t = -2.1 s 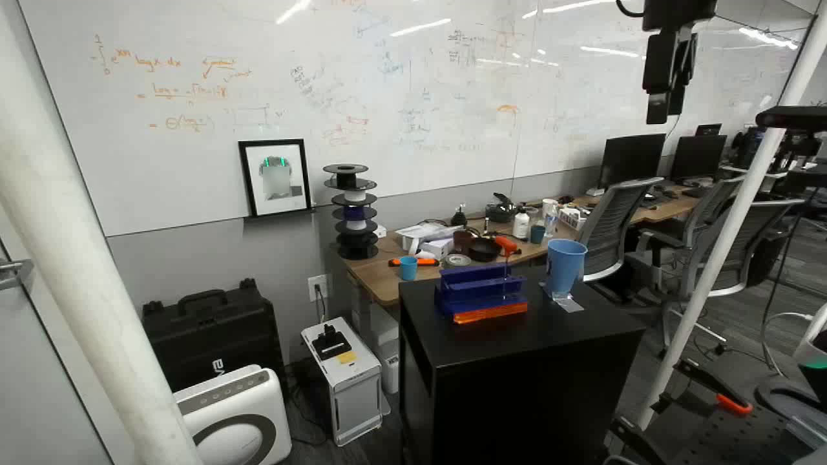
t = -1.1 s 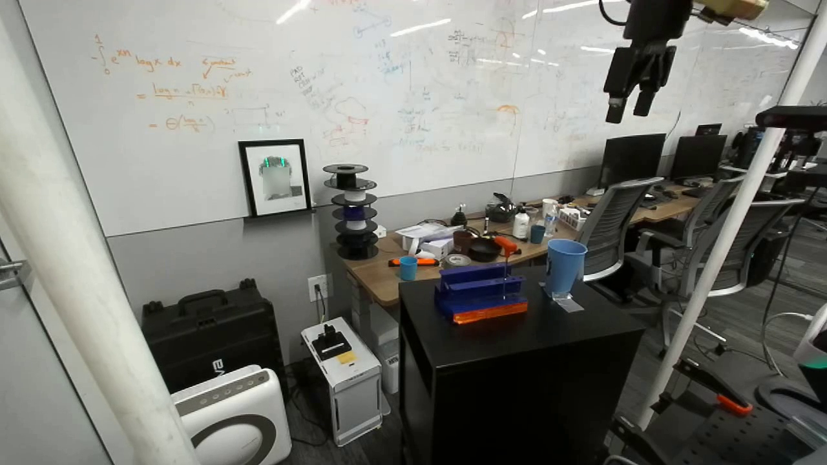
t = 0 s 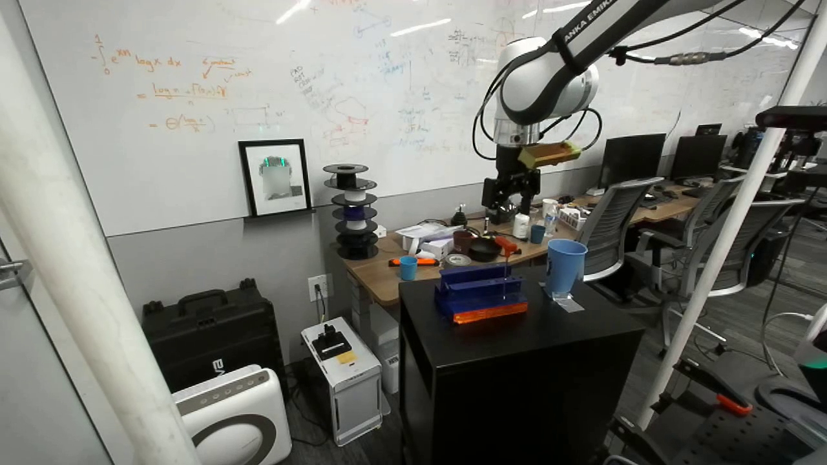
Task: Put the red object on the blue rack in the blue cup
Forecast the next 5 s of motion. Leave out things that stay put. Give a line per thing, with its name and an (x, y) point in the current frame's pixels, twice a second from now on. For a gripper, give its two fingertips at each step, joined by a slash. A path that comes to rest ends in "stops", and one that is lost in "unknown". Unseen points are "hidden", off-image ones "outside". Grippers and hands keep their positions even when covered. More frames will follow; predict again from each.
red T-handle hex key: (507, 256) (507, 256) (509, 258) (512, 263) (514, 269) stops
gripper: (524, 215)/(498, 224) (508, 238)/(481, 248) (497, 254)/(480, 260) (500, 255)/(496, 257) (522, 237)/(500, 245) (522, 235)/(486, 244) (518, 251)/(480, 261) (533, 256)/(492, 265) (543, 256)/(501, 267) (547, 254)/(505, 263) (545, 263)/(509, 270)

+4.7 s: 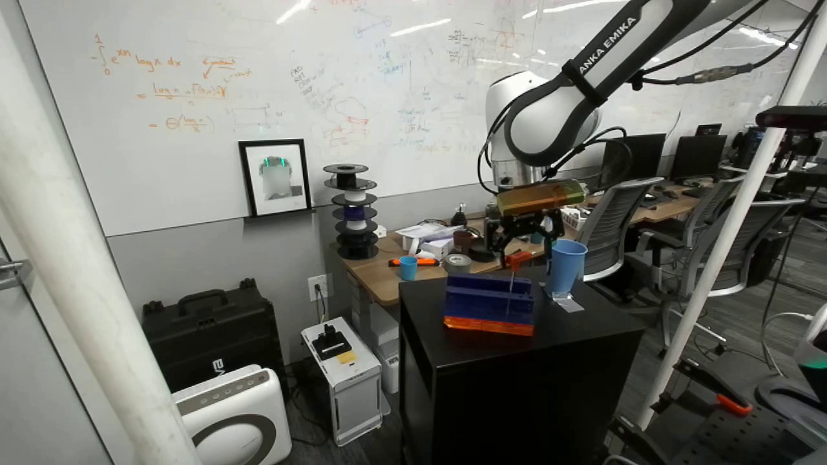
red T-handle hex key: (516, 269) (518, 269) (524, 266) (526, 265) (525, 265) (525, 265) (527, 259) (530, 244) (534, 229) (576, 204) (601, 191)
gripper: (547, 257)/(506, 266) (542, 265)/(514, 271) (535, 269)/(527, 271) (533, 269)/(529, 270) (540, 263)/(515, 271) (552, 251)/(515, 262) (543, 255)/(524, 261) (534, 255)/(525, 258) (531, 228)/(522, 230) (577, 192)/(567, 194) (618, 175)/(608, 177)

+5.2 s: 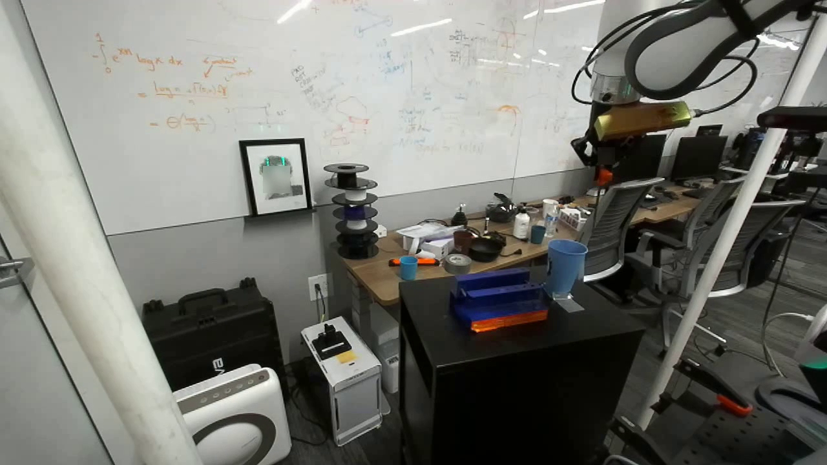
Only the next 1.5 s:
red T-handle hex key: (602, 189) (570, 204) (559, 240) (552, 250)
gripper: (605, 176)/(595, 178) (572, 189)/(564, 190) (562, 214)/(541, 217) (579, 202)/(541, 205)

